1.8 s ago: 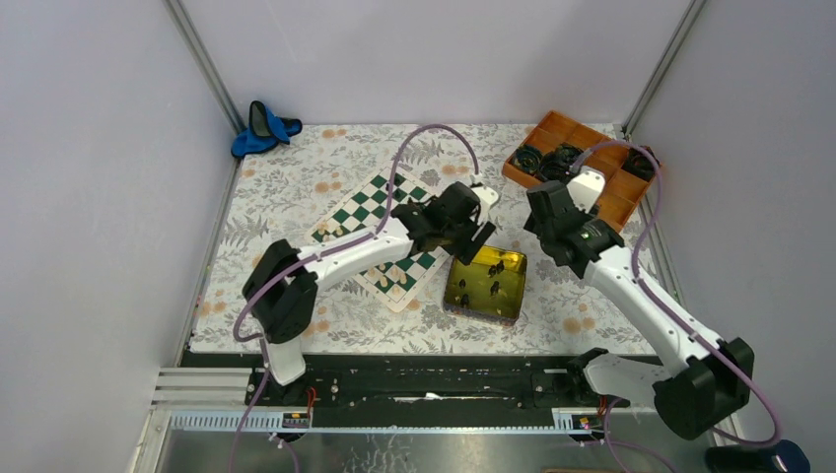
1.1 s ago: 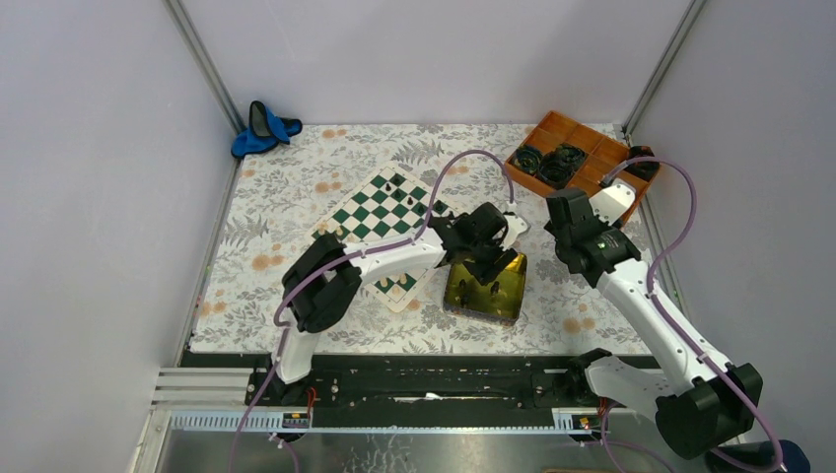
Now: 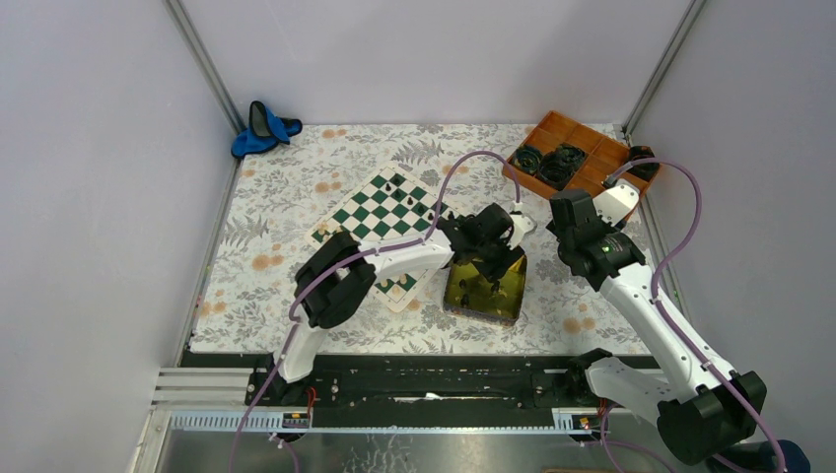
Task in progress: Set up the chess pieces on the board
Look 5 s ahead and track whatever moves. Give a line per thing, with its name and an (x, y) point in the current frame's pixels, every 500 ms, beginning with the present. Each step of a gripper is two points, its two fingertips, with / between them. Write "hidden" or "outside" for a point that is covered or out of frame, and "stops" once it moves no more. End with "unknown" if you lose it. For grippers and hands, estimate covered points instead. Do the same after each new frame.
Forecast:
left gripper: (492, 281)/(478, 269) (494, 278)/(481, 269) (493, 276)/(482, 269) (491, 274)/(483, 268) (491, 272)/(485, 268) (491, 272)/(486, 268) (485, 271)/(480, 267) (459, 248)/(453, 245) (419, 210)/(414, 207) (384, 186)/(377, 184) (378, 167)/(371, 167)

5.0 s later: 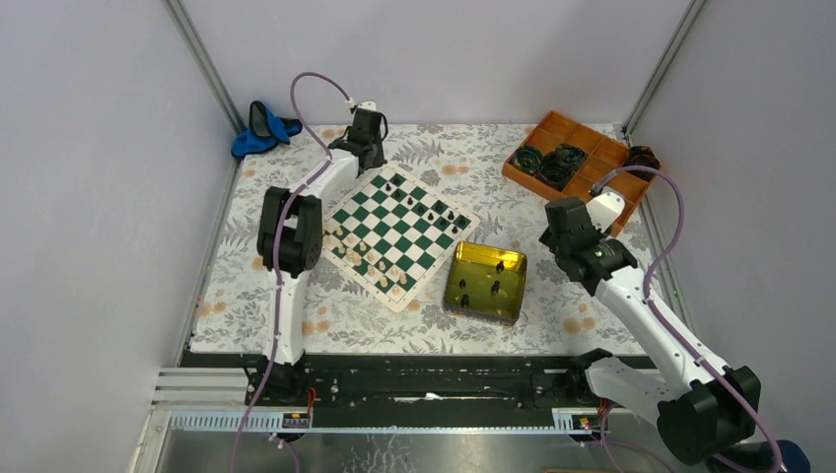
left gripper: (378, 166)/(371, 166) (387, 169)/(380, 169) (389, 171)/(383, 171) (389, 172)/(383, 172) (389, 172)/(383, 172) (392, 172)/(381, 174) (402, 166)/(386, 166) (413, 156)/(393, 157) (470, 219)/(451, 212) (496, 266)/(480, 254) (501, 278)/(486, 266)

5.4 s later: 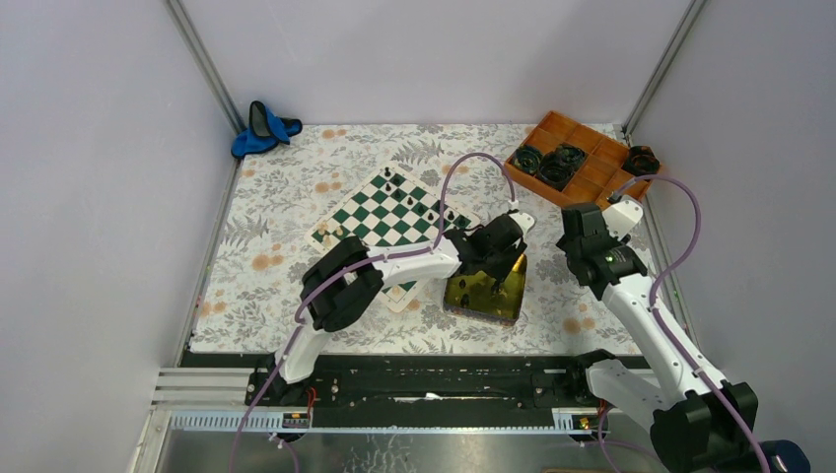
left gripper: (502, 278)/(489, 269) (503, 276)/(492, 269) (500, 274)/(494, 270) (500, 273)/(495, 269) (496, 275)/(491, 271) (477, 266)/(472, 263) (446, 237)/(440, 235) (418, 210)/(411, 209) (407, 193)/(400, 192) stops

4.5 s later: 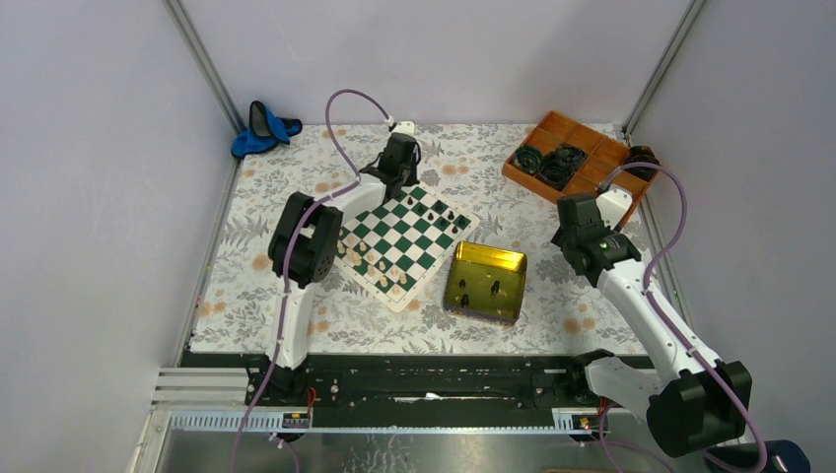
left gripper: (409, 186)/(402, 184) (408, 187)/(401, 186) (409, 187)/(402, 186) (409, 188)/(402, 187) (410, 188)/(402, 187) (412, 187)/(400, 186) (414, 186)/(399, 184) (420, 185)/(403, 184) (428, 185)/(408, 184) (469, 259)/(452, 249) (481, 293)/(466, 279)

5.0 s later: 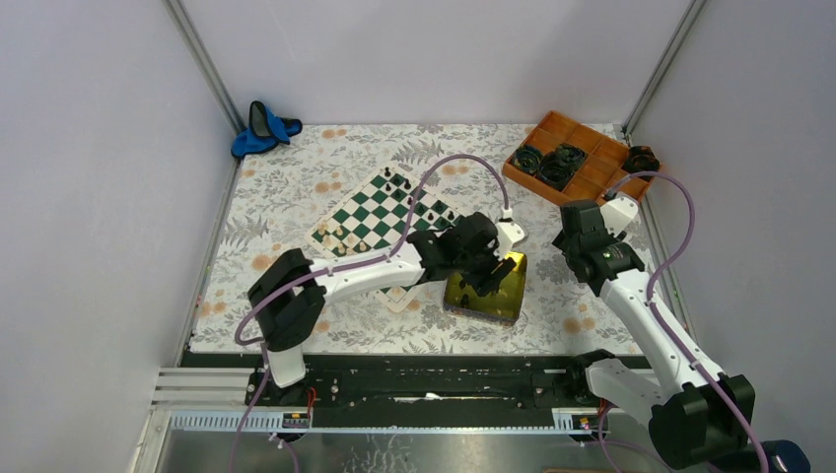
black chess piece: (495, 287) hidden hidden hidden hidden hidden hidden hidden hidden hidden (427, 195)
left gripper: (482, 295)/(466, 281) (490, 302)/(475, 287) (491, 302)/(477, 290) (492, 296)/(481, 287) (494, 290)/(487, 284) (493, 290)/(488, 284) (491, 285)/(486, 280) (490, 265)/(485, 261) (445, 192)/(439, 190) (438, 191)/(431, 189) (432, 194)/(426, 192)

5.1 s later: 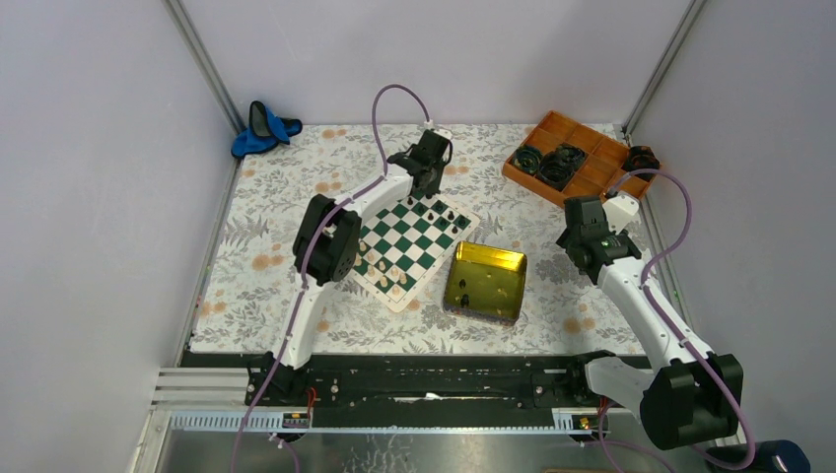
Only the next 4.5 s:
left gripper: (431, 195)/(425, 193) (431, 196)/(425, 194) (431, 197)/(425, 196) (433, 198)/(423, 196) (437, 199)/(422, 196) (445, 211)/(427, 206) (477, 274)/(460, 262) (479, 298)/(463, 285) (474, 300)/(461, 288) (468, 292)/(459, 284)

